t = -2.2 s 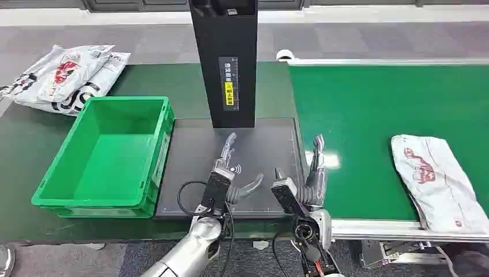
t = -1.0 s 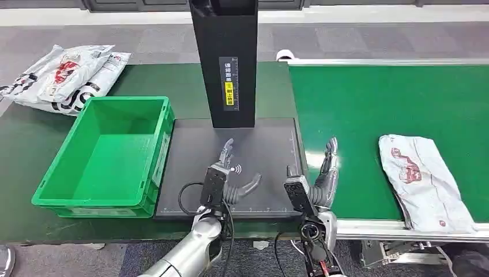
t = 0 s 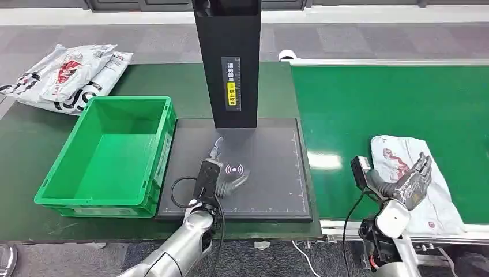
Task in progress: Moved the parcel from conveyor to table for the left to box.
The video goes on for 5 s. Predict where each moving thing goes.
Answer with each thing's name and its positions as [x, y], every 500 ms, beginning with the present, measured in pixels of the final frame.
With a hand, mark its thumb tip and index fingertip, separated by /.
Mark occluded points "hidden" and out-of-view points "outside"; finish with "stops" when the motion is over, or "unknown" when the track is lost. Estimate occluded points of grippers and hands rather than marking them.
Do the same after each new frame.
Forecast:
white mailer bag with red logo: [415, 184] [409, 187] [405, 193] [396, 192] [359, 159] [286, 117] [257, 129] [229, 148] [228, 159] [233, 168] [238, 176]
wide white mailer with faded logo: hidden [488, 151] [487, 157] [486, 161] [485, 164] [483, 171] [481, 174] [479, 179] [478, 182] [476, 185] [475, 187]
left robot hand: [248, 171]/[222, 138] [246, 168]/[219, 136] [245, 168]/[217, 135] [242, 168]/[213, 135] [235, 166]/[206, 134] [230, 159]/[199, 126] [228, 155]/[196, 123] [221, 144]/[185, 113] [224, 154]/[198, 121] [230, 169]/[216, 133] [235, 181]/[232, 143]
right robot hand: [370, 171]/[423, 153] [377, 204]/[405, 185] [379, 209]/[401, 196] [379, 209]/[395, 199] [354, 178]/[368, 170] [292, 150]/[306, 141] [250, 165]/[258, 155] [231, 184]/[226, 174] [239, 183]/[242, 162] [253, 176]/[269, 142] [264, 170]/[291, 126]

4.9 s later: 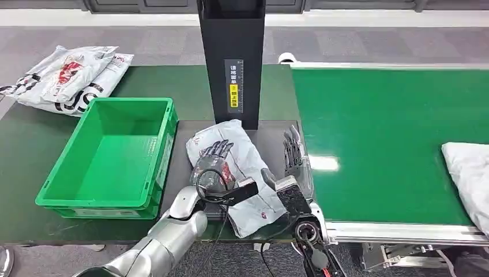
white mailer bag with red logo: [238, 176] [240, 180] [246, 190] stops
wide white mailer with faded logo: [475, 187] [473, 190] [472, 194] [470, 192] [465, 192] [461, 192] [456, 192] [451, 192] [447, 191] [442, 191] [437, 191]
left robot hand: [235, 181]/[231, 143] [236, 180]/[238, 147] [241, 178]/[249, 156] [231, 174]/[233, 156] [228, 173]/[228, 157] [225, 172]/[224, 157] [225, 172]/[224, 157] [222, 163]/[220, 146] [217, 142]/[213, 121] [219, 134]/[218, 111] [227, 149]/[233, 122]
right robot hand: [264, 170]/[291, 126] [267, 165]/[292, 119] [275, 152]/[293, 102] [277, 160]/[294, 124] [281, 148]/[301, 115] [283, 150]/[301, 119] [282, 155]/[299, 123] [283, 159]/[300, 127] [285, 160]/[304, 131] [287, 161]/[307, 132] [288, 163]/[307, 134]

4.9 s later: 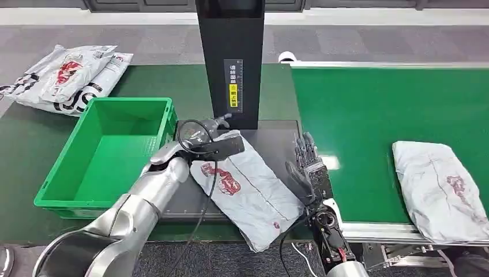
white mailer bag with red logo: [247, 188] [247, 188] [249, 191] [241, 166] [219, 130] [189, 97] [154, 115] [102, 152] [99, 163] stops
wide white mailer with faded logo: [439, 191] [432, 191] [428, 193] [422, 192] [417, 192] [412, 191] [405, 191] [398, 189] [391, 189] [386, 189] [381, 190]
long white mailer with faded logo: hidden hidden hidden hidden hidden [487, 146] [485, 147] [484, 151] [482, 155] [481, 159] [480, 162]
left robot hand: [225, 142]/[231, 116] [233, 174]/[241, 149] [238, 179]/[241, 162] [230, 163]/[230, 144] [207, 133]/[202, 112] [178, 101]/[169, 80] [148, 119]/[137, 101] [103, 154]/[88, 141] [105, 147]/[79, 132] [132, 122]/[93, 100] [161, 122]/[129, 98]
right robot hand: [288, 162]/[307, 133] [289, 168]/[308, 138] [290, 159]/[309, 130] [292, 167]/[311, 138] [293, 175]/[313, 145] [293, 180]/[315, 150] [295, 180]/[316, 149] [297, 178]/[318, 148] [299, 176]/[322, 147] [312, 174]/[345, 149] [340, 168]/[388, 152]

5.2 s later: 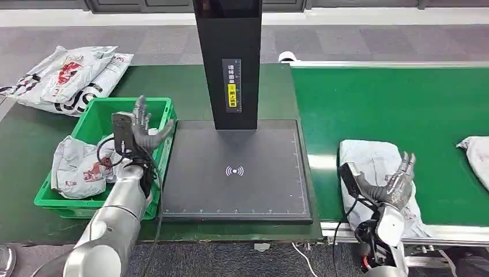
wide white mailer with faded logo: [380, 190] [371, 189] [363, 188] [349, 169] [318, 160] [276, 158] [247, 158] [240, 160] [241, 161] [238, 160] [234, 160]
long white mailer with faded logo: [480, 164] [478, 168] [476, 171] [475, 172] [473, 174] [470, 176] [466, 177] [461, 179] [457, 180] [453, 182] [450, 184]
left robot hand: [173, 122]/[143, 97] [205, 138]/[181, 107] [238, 154]/[220, 116] [229, 153]/[205, 120] [225, 151]/[199, 120] [224, 150]/[197, 119] [223, 148]/[197, 117] [226, 148]/[200, 116] [234, 154]/[215, 120] [231, 161]/[222, 133] [229, 167]/[228, 146]
right robot hand: [351, 166]/[406, 153] [363, 184]/[397, 173] [374, 202]/[388, 192] [363, 162]/[380, 159] [329, 151]/[345, 148] [279, 159]/[293, 151] [243, 169]/[254, 158] [233, 178]/[241, 163] [246, 168]/[251, 142] [289, 171]/[284, 134] [331, 175]/[316, 126]

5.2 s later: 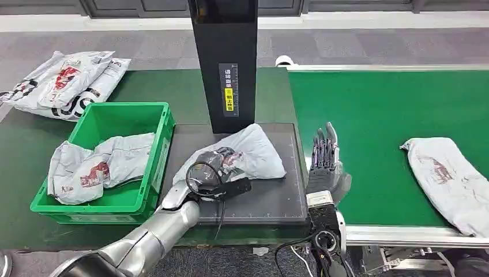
wide white mailer with faded logo: [233, 159] [206, 132] [118, 116] [84, 134] [99, 157] stops
long white mailer with faded logo: [449, 184] [445, 184] [441, 184] [436, 184] [431, 184] [427, 184] [423, 184] [418, 184] [413, 184] [408, 184] [401, 185]
left robot hand: [228, 170]/[231, 152] [203, 125]/[198, 104] [125, 94]/[108, 76] [106, 119]/[88, 104] [136, 143]/[116, 127] [139, 120]/[107, 101] [139, 114]/[121, 85] [186, 126]/[178, 105] [211, 138]/[195, 112] [225, 145]/[204, 116] [224, 145]/[202, 116]
right robot hand: [348, 176]/[329, 123] [348, 175]/[330, 123] [355, 174]/[337, 126] [360, 176]/[343, 132] [358, 175]/[343, 134] [353, 169]/[344, 133] [348, 162]/[364, 136] [353, 164]/[389, 152] [378, 191]/[411, 180] [391, 206]/[418, 197] [392, 206]/[412, 198]

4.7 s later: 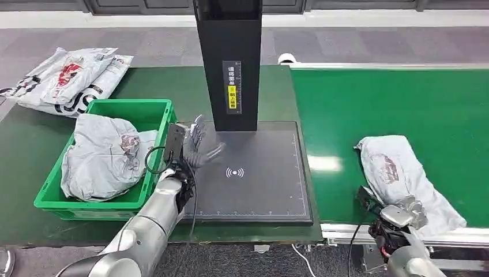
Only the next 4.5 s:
long white mailer with faded logo: [407, 184] [398, 185] [364, 126] [302, 134] [239, 141] [236, 155] [242, 164] [244, 165] [250, 169] [223, 115]
left robot hand: [224, 144]/[202, 116] [224, 145]/[202, 116] [210, 148]/[185, 121] [201, 141]/[172, 114] [192, 133]/[159, 108] [188, 135]/[149, 109] [210, 157]/[181, 124] [259, 195]/[254, 154] [253, 189]/[252, 167] [223, 121]/[211, 104]
right robot hand: [390, 205]/[411, 197] [393, 206]/[413, 199] [370, 157]/[389, 148] [314, 163]/[327, 150] [257, 170]/[265, 153] [272, 167]/[285, 144] [315, 162]/[322, 131] [360, 157]/[348, 119] [361, 153]/[347, 116] [367, 163]/[355, 123]

